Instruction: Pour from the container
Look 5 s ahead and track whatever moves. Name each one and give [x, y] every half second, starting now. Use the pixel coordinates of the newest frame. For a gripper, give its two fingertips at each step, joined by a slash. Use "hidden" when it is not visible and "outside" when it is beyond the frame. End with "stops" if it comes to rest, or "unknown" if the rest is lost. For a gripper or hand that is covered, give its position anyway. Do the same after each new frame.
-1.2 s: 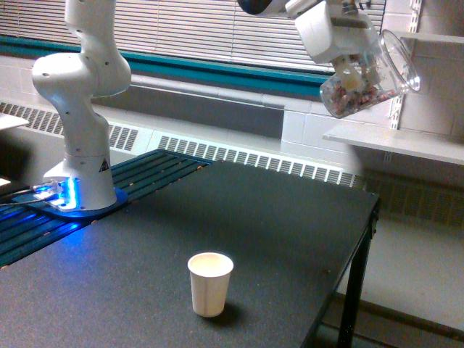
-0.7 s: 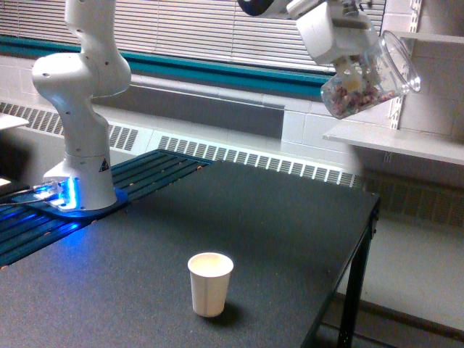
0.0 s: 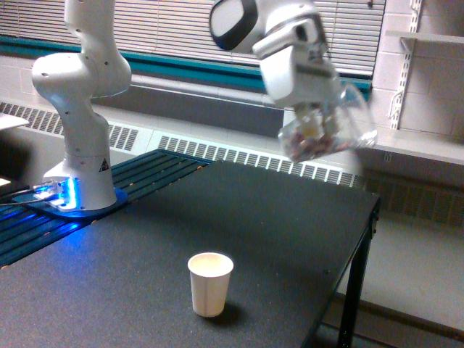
clear plastic container: [329, 125] [270, 170] [232, 191] [194, 211] [179, 222] [178, 231] [183, 230] [178, 228] [177, 226] [176, 229] [175, 231]
red and white candies: [311, 146] [256, 186] [218, 204] [181, 223] [166, 233] [165, 241] [168, 240] [164, 238] stops
gripper: [327, 131]/[329, 130] [272, 174]/[275, 174] [218, 202]/[221, 202] [191, 215]/[194, 215] [171, 226]/[173, 226] [172, 236]/[174, 236] [182, 235]/[183, 234] [174, 233]/[176, 232] [177, 228]/[178, 228] [174, 231]/[176, 231] [172, 233]/[173, 233]

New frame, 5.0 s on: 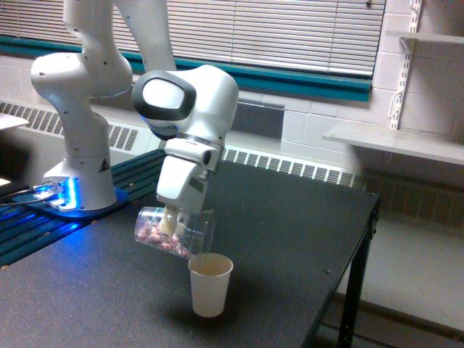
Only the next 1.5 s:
clear plastic container: [175, 231] [186, 232] [180, 234] [175, 233]
red and white candies: [162, 239] [182, 244] [199, 261] [212, 285]
gripper: [172, 233]/[173, 233] [184, 236]/[185, 236] [180, 236]/[181, 236] [171, 235]/[172, 235]

